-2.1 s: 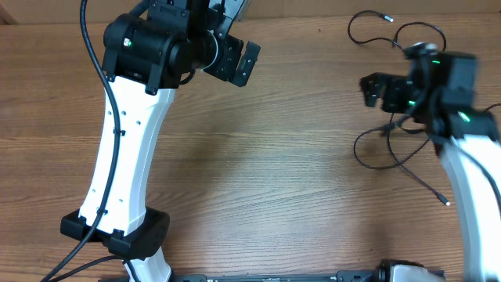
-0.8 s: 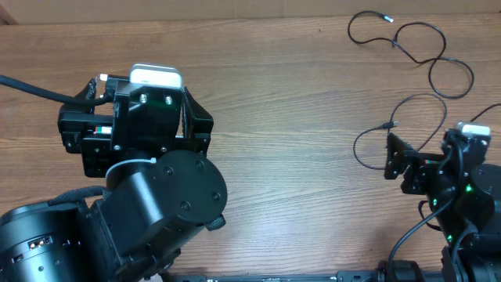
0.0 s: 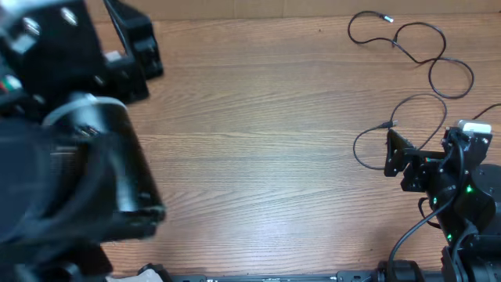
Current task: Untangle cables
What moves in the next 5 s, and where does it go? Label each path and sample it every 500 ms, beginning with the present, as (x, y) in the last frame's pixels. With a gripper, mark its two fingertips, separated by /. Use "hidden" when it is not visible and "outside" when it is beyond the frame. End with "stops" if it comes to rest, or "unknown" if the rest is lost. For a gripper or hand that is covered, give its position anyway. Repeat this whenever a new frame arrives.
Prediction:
robot's left gripper: outside outside (39, 91)/(113, 102) (62, 80)/(122, 86) (31, 95)/(92, 85) (61, 105)/(115, 98) (92, 148)/(144, 144) (99, 175)/(144, 165) (123, 225)/(163, 214) stops
robot's right gripper: (391, 133)/(442, 137) (391, 133)/(441, 137) (357, 122)/(398, 122) (337, 125)/(371, 125) (342, 122)/(378, 122) (343, 121)/(379, 121) (342, 125)/(378, 125) (342, 125)/(378, 127) (343, 125)/(378, 127) (343, 125)/(378, 127) (345, 121)/(381, 123)

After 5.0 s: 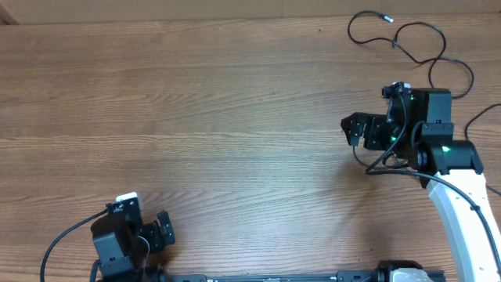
robot's left gripper: (123, 225)/(163, 214) (123, 225)/(163, 214) (123, 225)/(163, 214) (123, 225)/(163, 214) (123, 225)/(163, 214) (123, 225)/(163, 214) (123, 225)/(163, 214) (123, 225)/(163, 214) (122, 218)/(162, 207) (78, 138)/(131, 133) (89, 155)/(140, 153)
robot's right gripper: (345, 121)/(381, 123) (383, 100)/(431, 98) (389, 141)/(440, 138) (398, 149)/(450, 148) (380, 151)/(424, 152) (373, 158)/(414, 160) stops

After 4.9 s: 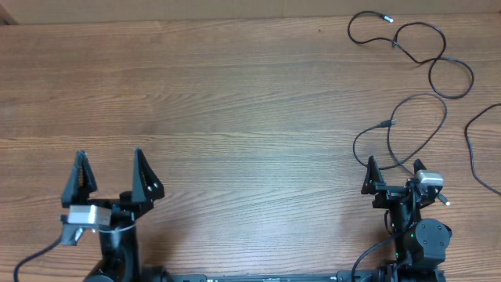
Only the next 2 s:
robot's left gripper: (85, 150)/(137, 148) (110, 160)/(152, 152) (120, 171)/(160, 161) stops

